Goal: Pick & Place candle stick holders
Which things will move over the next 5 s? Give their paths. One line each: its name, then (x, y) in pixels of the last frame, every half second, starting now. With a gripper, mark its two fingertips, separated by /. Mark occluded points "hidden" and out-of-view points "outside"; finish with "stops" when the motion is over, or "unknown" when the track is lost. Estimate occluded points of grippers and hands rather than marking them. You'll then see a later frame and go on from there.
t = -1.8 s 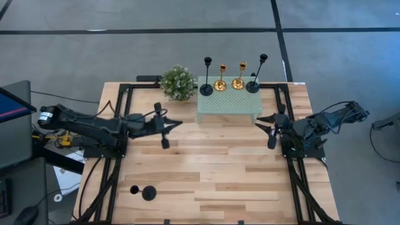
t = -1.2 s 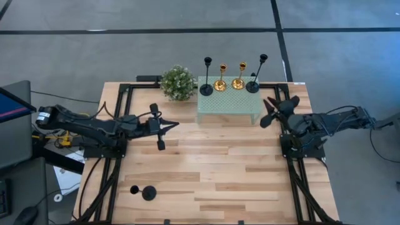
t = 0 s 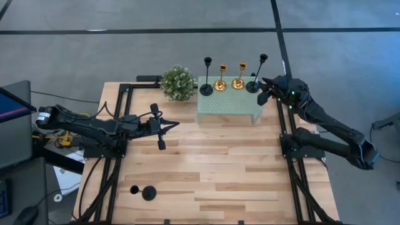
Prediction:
robot's right gripper: (257, 82)/(261, 79) (253, 80)/(260, 76) (253, 75)/(257, 72) (255, 74)/(255, 74) (252, 76)/(253, 76) (253, 79)/(254, 78) (252, 80)/(255, 77) (252, 87)/(260, 81) (253, 108)/(257, 102) (250, 122)/(252, 116) (244, 127)/(245, 123)

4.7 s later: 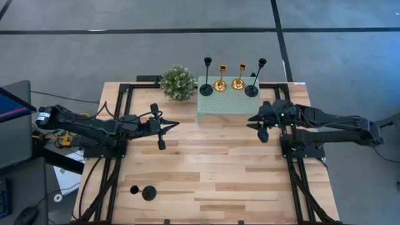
robot's left gripper: (179, 123)/(179, 123) (179, 123)/(179, 123) (179, 123)/(179, 123) (179, 123)/(179, 123) (179, 123)/(179, 123) (178, 123)/(178, 123) (169, 146)/(169, 146) (157, 158)/(157, 158) (154, 163)/(154, 163) (147, 174)/(147, 174) (141, 180)/(141, 180)

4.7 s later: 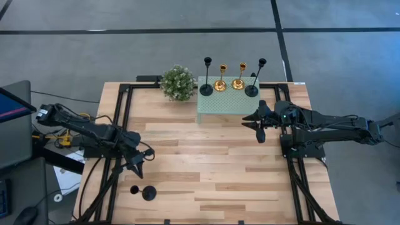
black candlestick holder: (144, 192) (144, 192) (144, 192) (144, 192) (144, 192) (144, 192) (144, 192) (144, 192) (148, 189) (158, 181) (169, 171)
robot's left gripper: (142, 178)/(142, 178) (142, 180)/(141, 180) (142, 180)/(142, 180) (139, 182)/(139, 182) (143, 182)/(143, 182) (144, 182)/(143, 183) (143, 187)/(139, 189) (147, 193)/(142, 195) (148, 197)/(145, 198) (162, 185)/(162, 185) (174, 176)/(174, 177)

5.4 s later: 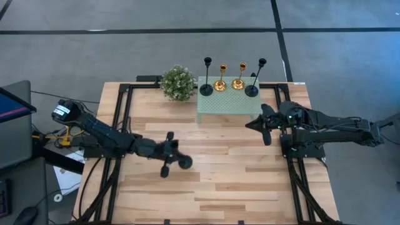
black candlestick holder: (181, 156) (194, 134) (212, 115) (223, 97) (228, 91) (230, 91) stops
robot's left gripper: (187, 158)/(187, 158) (200, 136)/(200, 136) (217, 114)/(217, 115) (228, 100)/(228, 100) (234, 93)/(234, 93) (233, 93)/(233, 94) (233, 92)/(234, 93) (234, 92)/(234, 92) (234, 92)/(234, 93) (232, 91)/(233, 93) (232, 89)/(235, 95)
robot's right gripper: (245, 126)/(245, 126) (259, 124)/(259, 124) (260, 128)/(260, 128) (256, 122)/(256, 122) stops

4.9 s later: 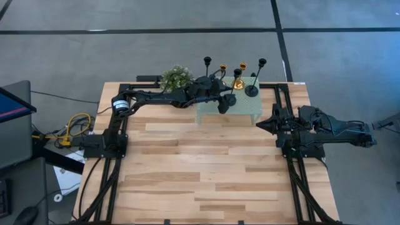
robot's left gripper: (232, 89)/(234, 95) (230, 86)/(233, 94) (220, 90)/(222, 97) (203, 117)/(203, 118) (183, 134)/(183, 134) (181, 134)/(181, 134) (178, 134)/(178, 134) (174, 129)/(174, 129) (158, 127)/(158, 127) (153, 122)/(153, 122) (158, 127)/(158, 127)

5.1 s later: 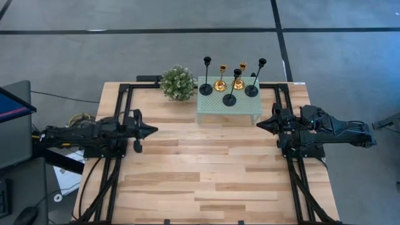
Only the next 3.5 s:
robot's right gripper: (256, 125)/(256, 125) (256, 125)/(256, 125) (259, 122)/(259, 122) (269, 120)/(269, 120) (258, 124)/(258, 124) (251, 132)/(251, 132) stops

